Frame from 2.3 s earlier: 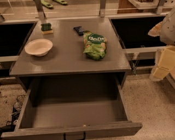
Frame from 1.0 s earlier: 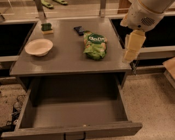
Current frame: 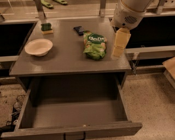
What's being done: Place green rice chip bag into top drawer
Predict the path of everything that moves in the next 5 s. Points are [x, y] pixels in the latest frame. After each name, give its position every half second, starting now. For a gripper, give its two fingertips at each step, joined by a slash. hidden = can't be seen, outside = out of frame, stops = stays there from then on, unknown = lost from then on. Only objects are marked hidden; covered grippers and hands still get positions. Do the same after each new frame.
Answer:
robot gripper: [115, 58]/[111, 25] [109, 56]/[106, 25] [95, 50]/[93, 25] [99, 50]/[99, 25] [101, 50]/[101, 25] [100, 49]/[101, 25] [93, 46]/[94, 24] [94, 48]/[95, 26] [94, 51]/[96, 29] [95, 55]/[96, 33] [93, 57]/[95, 36]

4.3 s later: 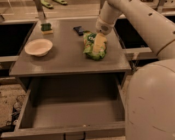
green rice chip bag: [95, 45] [95, 46] [95, 46] [94, 46] [94, 46] [94, 45] [94, 44] [94, 41] [96, 37] [98, 35] [99, 39]
robot gripper: [95, 54]/[97, 32] [94, 56]/[95, 35] [93, 59]/[94, 37] [92, 58]/[94, 40] [92, 57]/[94, 45] [92, 57]/[93, 48] [92, 55]/[93, 47] [93, 51]/[94, 43] [96, 46]/[97, 38] [99, 45]/[98, 35] [102, 50]/[100, 39]

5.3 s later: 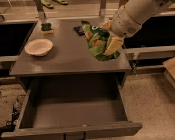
green rice chip bag: [100, 42] [101, 43] [100, 47] [103, 59] [106, 69] [105, 78] [98, 86] [93, 92] [88, 97] [87, 101] [87, 103]
robot gripper: [104, 54]/[101, 42] [105, 55]/[101, 43] [104, 60]/[101, 47] [106, 73]/[103, 60] [111, 84]/[106, 70] [112, 94]/[106, 79] [103, 101]/[99, 87] [97, 107]/[93, 93] [92, 111]/[89, 98] [89, 115]/[87, 103] [89, 116]/[87, 104]

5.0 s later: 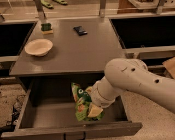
green rice chip bag: [87, 103] [88, 101] [89, 100] [89, 103] [89, 105] [89, 103] [88, 99] [88, 101] [88, 101] [88, 102] [88, 104]
robot gripper: [89, 116]/[87, 104] [89, 114]/[88, 102] [90, 112]/[89, 101] [90, 115]/[89, 104] [89, 116]/[89, 106] [89, 114]/[88, 104] [88, 110]/[88, 100] [88, 112]/[88, 102] [88, 112]/[87, 102] [88, 113]/[87, 101] [88, 114]/[87, 98]

